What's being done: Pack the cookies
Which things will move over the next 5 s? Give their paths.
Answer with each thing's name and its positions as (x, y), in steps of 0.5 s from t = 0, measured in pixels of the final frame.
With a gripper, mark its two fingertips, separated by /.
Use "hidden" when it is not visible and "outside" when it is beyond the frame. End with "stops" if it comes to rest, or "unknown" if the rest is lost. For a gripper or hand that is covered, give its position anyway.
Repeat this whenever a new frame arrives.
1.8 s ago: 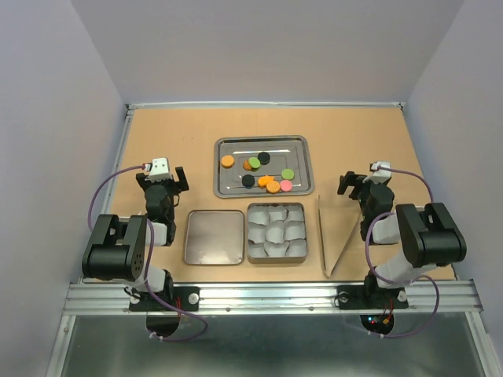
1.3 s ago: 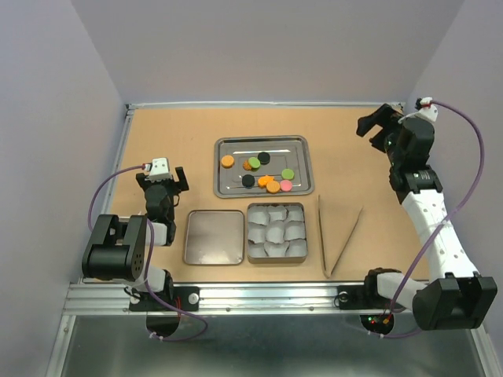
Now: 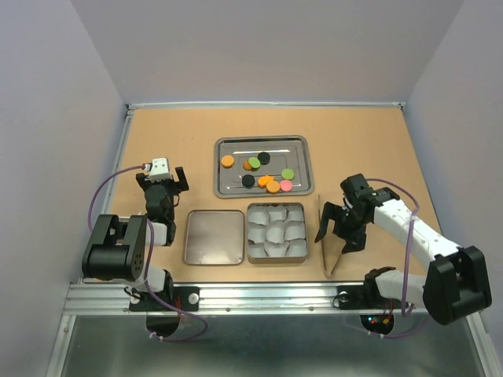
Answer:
metal tongs: (334, 236) (334, 236) (334, 236) (333, 236) (332, 236) (327, 220) (310, 180) (282, 177) (271, 171) (276, 158) (280, 160)
robot's left gripper: (152, 173)/(178, 169) (152, 173)/(178, 169) (152, 173)/(178, 169) (152, 173)/(178, 169) (152, 173)/(178, 169) (152, 173)/(178, 169) (154, 129)/(179, 122) (180, 158)/(201, 150) (180, 168)/(201, 159) (179, 166)/(201, 157) (164, 149)/(188, 138)
robot's right gripper: (315, 240)/(340, 251) (320, 237)/(346, 247) (318, 243)/(344, 252) (318, 242)/(344, 251) (324, 244)/(334, 247) (324, 230)/(330, 231) (302, 193)/(308, 193) (268, 191)/(277, 192) (267, 182)/(278, 184) (270, 164)/(281, 164) (277, 165)/(288, 165)

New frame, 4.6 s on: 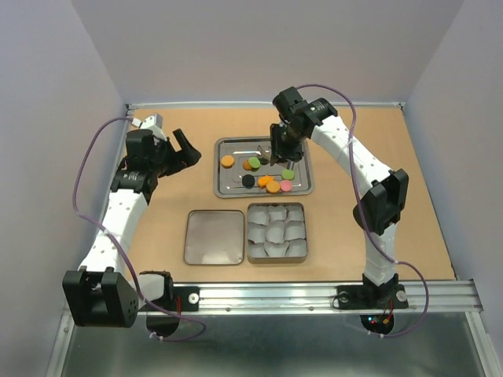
metal tongs: (277, 156) (280, 161) (282, 166) (279, 174) (279, 182) (280, 187) (279, 187) (278, 184) (281, 179) (281, 214) (278, 214)
round orange cookie: (273, 187) (273, 187) (273, 187) (273, 187) (271, 187) (270, 188) (269, 187) (267, 183) (264, 173) (258, 210) (257, 210)
robot's left gripper: (176, 162)/(199, 153) (164, 150)/(188, 138) (168, 160)/(192, 150) (168, 168)/(191, 158) (170, 174)/(193, 164) (168, 174)/(191, 163) (168, 177)/(192, 166) (170, 177)/(193, 167) (174, 173)/(197, 164) (179, 170)/(201, 160) (180, 171)/(202, 161)
robot's right gripper: (271, 164)/(282, 165) (278, 165)/(289, 165) (277, 173)/(288, 172) (277, 181)/(289, 180) (282, 189)/(295, 188) (277, 194)/(290, 193) (278, 198)/(290, 196) (276, 187)/(286, 186) (279, 182)/(290, 181) (279, 225)/(289, 222) (276, 223)/(286, 220)

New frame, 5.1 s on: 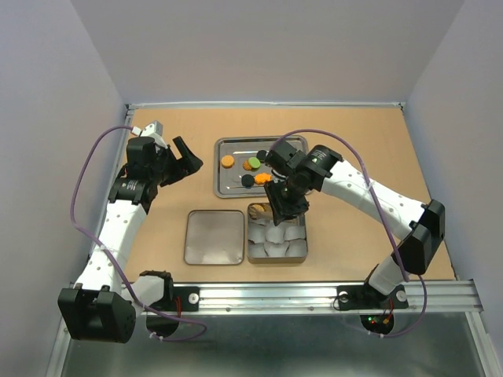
metal tongs: (277, 214) (270, 202) (262, 196) (256, 194) (257, 195) (258, 193) (258, 193) (259, 193) (265, 187) (281, 190) (281, 210)
black sandwich cookie: (248, 181) (248, 181) (248, 181) (248, 181) (248, 181) (248, 181) (248, 181) (248, 183) (253, 180) (265, 178) (260, 204)
robot's left gripper: (180, 171)/(202, 161) (180, 171)/(202, 162) (180, 171)/(202, 161) (179, 170)/(201, 161) (178, 171)/(201, 162) (177, 171)/(200, 162) (176, 169)/(199, 161) (177, 170)/(200, 161) (177, 168)/(200, 159) (181, 168)/(203, 157) (194, 165)/(215, 155)
robot's right gripper: (275, 224)/(287, 220) (274, 221)/(289, 216) (262, 198)/(278, 194) (254, 201)/(269, 197) (255, 204)/(270, 199) (257, 199)/(271, 195) (256, 201)/(269, 198) (258, 203)/(269, 200) (262, 185)/(273, 183) (282, 203)/(292, 201) (283, 228)/(292, 227)

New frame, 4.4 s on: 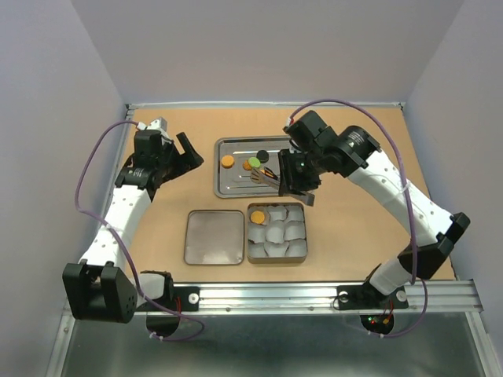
metal tongs: (281, 186) (281, 206) (281, 226) (281, 228) (275, 188) (279, 160) (275, 161) (270, 164) (267, 167) (266, 166) (273, 161)
black sandwich cookie: (266, 173) (261, 199) (256, 226) (255, 234) stops
robot's left gripper: (180, 169)/(202, 159) (190, 165)/(211, 154) (201, 167)/(223, 158) (200, 166)/(222, 157) (194, 153)/(218, 144) (187, 157)/(211, 148) (186, 157)/(210, 149) (186, 159)/(211, 152) (185, 159)/(210, 153) (186, 159)/(211, 153) (176, 155)/(204, 148)
robot's right gripper: (279, 193)/(290, 192) (283, 224)/(293, 223) (281, 236)/(290, 236) (277, 235)/(290, 234) (273, 196)/(287, 195) (276, 165)/(288, 166) (269, 169)/(281, 170) (264, 171)/(276, 171) (262, 175)/(274, 176) (261, 175)/(271, 176) (268, 162)/(278, 163)

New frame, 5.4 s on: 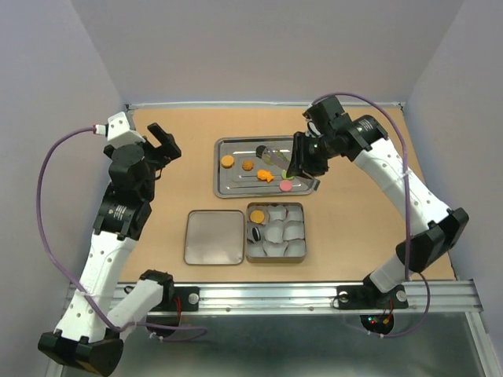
metal tongs: (290, 169) (297, 216) (288, 243) (285, 253) (282, 249) (272, 263) (269, 282) (263, 287) (260, 290) stops
round green cookie: (270, 157) (266, 206) (255, 237) (252, 254) (249, 283) (249, 283) (249, 283) (248, 283) (245, 285) (244, 289) (237, 289)
robot's left gripper: (145, 147)/(174, 134) (167, 152)/(194, 142) (170, 153)/(197, 144) (169, 157)/(196, 148) (169, 157)/(196, 148) (170, 162)/(196, 153) (173, 171)/(199, 163) (172, 173)/(199, 166) (173, 181)/(199, 175) stops
robot's right gripper: (287, 175)/(297, 176) (295, 224)/(304, 224) (286, 251)/(295, 250) (284, 260)/(294, 258) (281, 257)/(293, 254) (270, 276)/(283, 268) (271, 293)/(285, 284) (261, 292)/(277, 282) (260, 298)/(275, 288) (261, 302)/(273, 294) (264, 302)/(272, 297)

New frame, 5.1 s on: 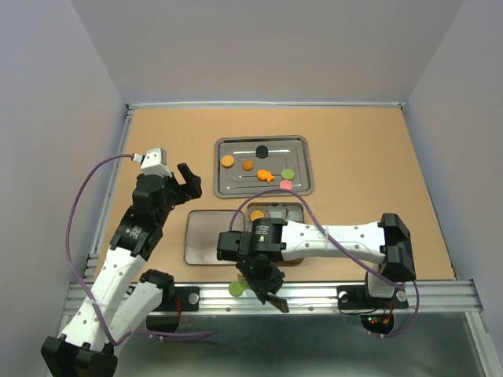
metal tongs: (263, 293) (250, 280) (256, 209) (265, 193) (274, 177) (274, 178) (271, 182) (271, 188) (277, 174) (296, 174) (308, 218)
orange fish-shaped cookie: (265, 175) (265, 175) hidden hidden (265, 175) (266, 177) (266, 179) (265, 180) (268, 169) (279, 159) (288, 206)
robot's left gripper: (172, 183)/(199, 177) (174, 181)/(201, 175) (179, 178)/(205, 175) (179, 187)/(205, 184) (173, 188)/(200, 185) (173, 188)/(199, 185) (173, 188)/(199, 186) (173, 189)/(199, 186) (176, 189)/(202, 187) (189, 181)/(213, 178) (203, 178)/(226, 175)
robot's right gripper: (264, 301)/(271, 297) (253, 285)/(256, 283) (266, 197)/(270, 197) (277, 172)/(288, 172) (272, 182)/(285, 181) (273, 186)/(287, 184) (268, 188)/(282, 186) (270, 197)/(279, 195) (271, 180)/(280, 178) (296, 183)/(305, 183) (302, 227)/(311, 227)

